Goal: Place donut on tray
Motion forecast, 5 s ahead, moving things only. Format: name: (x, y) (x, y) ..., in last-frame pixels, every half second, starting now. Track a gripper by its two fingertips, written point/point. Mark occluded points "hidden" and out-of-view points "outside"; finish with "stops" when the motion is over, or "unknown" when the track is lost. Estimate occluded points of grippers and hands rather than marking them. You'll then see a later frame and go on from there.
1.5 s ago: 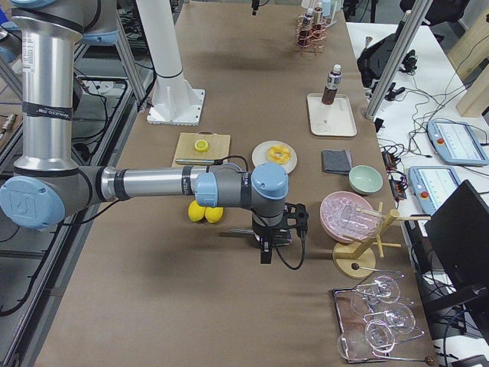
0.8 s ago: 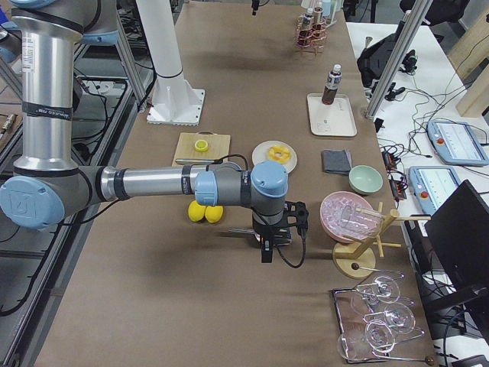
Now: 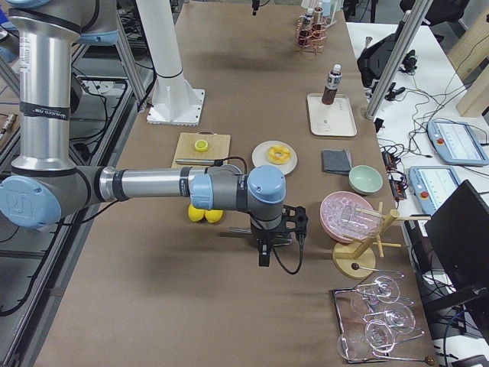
yellow glazed donut: (279, 154) (279, 154) (279, 154) hidden hidden hidden (279, 154) (279, 153) (281, 151) (288, 144) (308, 131)
round white plate: (274, 158) (274, 158) (274, 158) (274, 158) (274, 158) (274, 158) (274, 158) (275, 158) (276, 155) (284, 147) (304, 133)
robot's right gripper: (265, 234)/(264, 262) (264, 234)/(263, 261) (270, 223)/(271, 250) (282, 189)/(283, 213) (285, 168)/(284, 187) (282, 170)/(279, 188) (278, 171)/(275, 186) (276, 170)/(273, 181) (274, 173)/(273, 173) (278, 162)/(278, 163) (294, 141)/(294, 142)

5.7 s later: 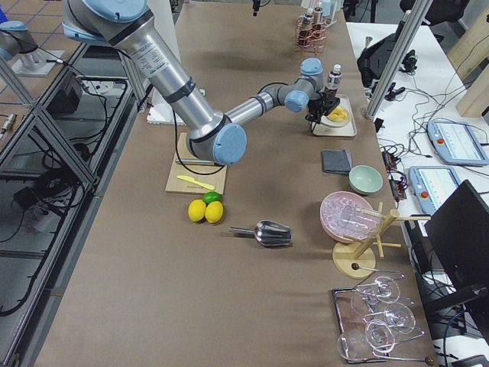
robot's right gripper: (319, 124)/(319, 124) (318, 121)/(318, 121) (321, 122)/(320, 123) (324, 118)/(317, 125) (321, 116)/(310, 129) (310, 138)/(301, 153) (295, 176)/(288, 196) (282, 215)/(279, 238) (272, 232)/(273, 258) (269, 237)/(270, 263) (269, 238)/(271, 264)

